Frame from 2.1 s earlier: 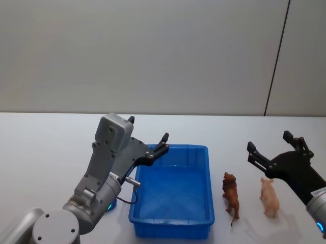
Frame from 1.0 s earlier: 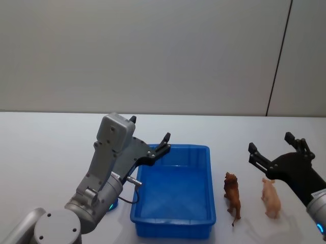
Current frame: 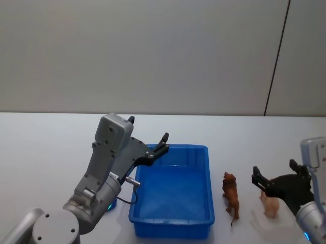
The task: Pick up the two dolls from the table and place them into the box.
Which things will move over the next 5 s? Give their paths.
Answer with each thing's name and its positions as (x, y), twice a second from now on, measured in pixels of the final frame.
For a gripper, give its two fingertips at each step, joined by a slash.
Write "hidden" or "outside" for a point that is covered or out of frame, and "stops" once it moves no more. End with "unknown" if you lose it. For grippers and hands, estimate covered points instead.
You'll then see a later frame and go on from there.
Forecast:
pink toy pig: (270, 198) (270, 198) (269, 196) (269, 194) (267, 188) (256, 166) (226, 155) (186, 175) (155, 203) stops
robot's right gripper: (254, 171)/(288, 163) (253, 181)/(285, 175) (252, 192)/(283, 186) (258, 203)/(277, 200) (259, 197)/(271, 195) (248, 173)/(260, 170) (218, 160)/(229, 155) (174, 167)/(189, 159) (160, 174)/(187, 159) (184, 168)/(213, 156) (216, 174)/(248, 163)

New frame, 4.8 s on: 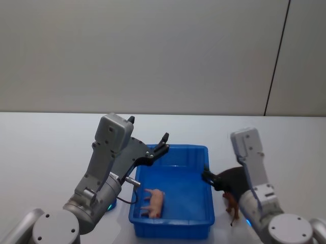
brown toy lion: (231, 195) (231, 195) (231, 195) (232, 194) (228, 182) (220, 162) (198, 158) (192, 180) (190, 189) stops
robot's left gripper: (132, 118)/(164, 134) (132, 118)/(164, 134) (132, 118)/(164, 134) (132, 118)/(164, 134) (132, 118)/(164, 134) (132, 118)/(164, 134) (132, 118)/(164, 134) (132, 118)/(164, 134) (132, 118)/(164, 134) (131, 118)/(164, 134) (113, 131)/(145, 145)
robot's right gripper: (206, 170)/(237, 159) (224, 183)/(255, 173) (222, 201)/(250, 191) (225, 205)/(241, 200) (225, 193)/(234, 190) (216, 171)/(225, 167) (189, 166)/(199, 162) (175, 169)/(199, 158) (197, 160)/(227, 150) (223, 158)/(255, 151) (230, 158)/(263, 152)

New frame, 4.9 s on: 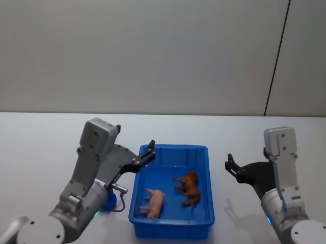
blue round-headed toy: (107, 200) (107, 200) (107, 200) (107, 200) (107, 200) (107, 200) (107, 200) (107, 200) (108, 199) (109, 198) (112, 194)
robot's left gripper: (118, 126)/(150, 141) (100, 146)/(132, 159) (97, 164)/(126, 176) (107, 174)/(134, 186) (106, 172)/(133, 184) (96, 169)/(123, 180) (92, 177)/(119, 187) (91, 182)/(118, 193) (97, 186)/(120, 195) (106, 189)/(116, 194) (110, 185)/(117, 189)

